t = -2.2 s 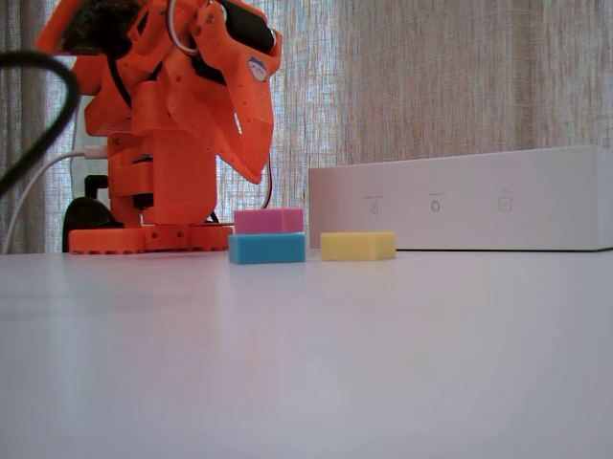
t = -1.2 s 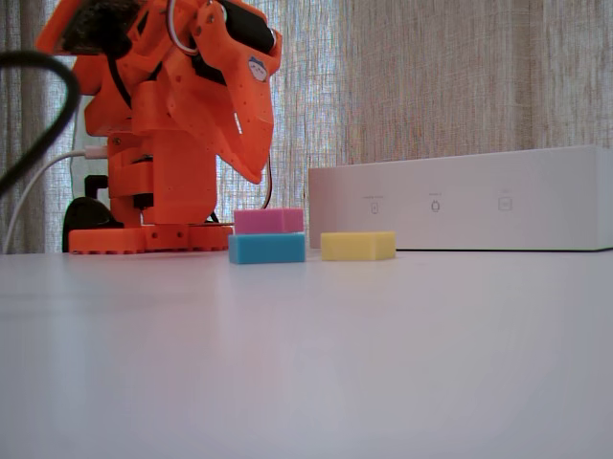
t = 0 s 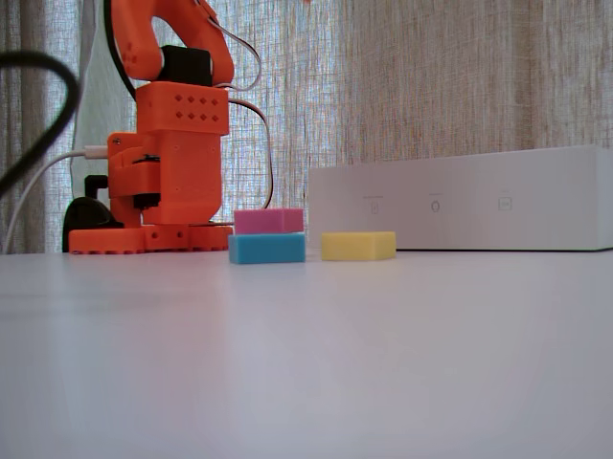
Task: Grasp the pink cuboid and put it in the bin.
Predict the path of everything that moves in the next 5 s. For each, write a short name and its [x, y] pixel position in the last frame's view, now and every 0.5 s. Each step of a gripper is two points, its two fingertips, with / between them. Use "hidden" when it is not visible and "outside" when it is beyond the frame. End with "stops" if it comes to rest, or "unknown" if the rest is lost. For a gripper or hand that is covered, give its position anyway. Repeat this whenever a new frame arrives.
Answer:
pink cuboid: [268, 221] [268, 221] [268, 221] [268, 221] [268, 221] [268, 221] [268, 221] [267, 221] [266, 221] [327, 138] [430, 1]
orange gripper: outside [236, 170]/[316, 159] [227, 183]/[306, 174] [222, 208]/[299, 202] [228, 216]/[302, 210] [236, 218]/[308, 212] [241, 218]/[314, 211] [239, 221]/[298, 218] [241, 220]/[287, 219] outside outside

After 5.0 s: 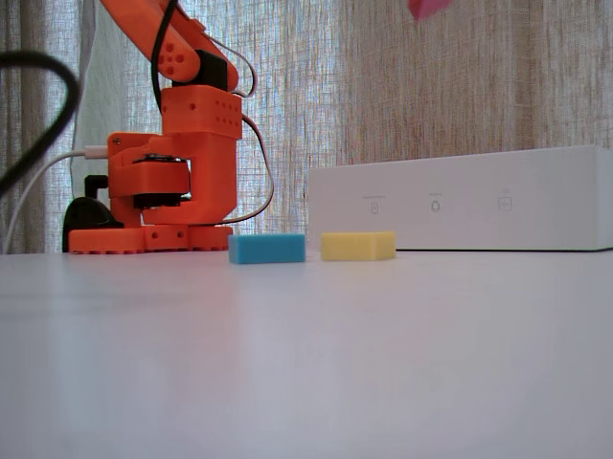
pink cuboid: [430, 1] [397, 170] hidden hidden hidden hidden hidden hidden hidden hidden hidden
orange gripper: outside [370, 167]/[413, 161] [442, 108]/[525, 28] [362, 134]/[417, 82] [283, 159]/[309, 136] [220, 180]/[223, 179] stops

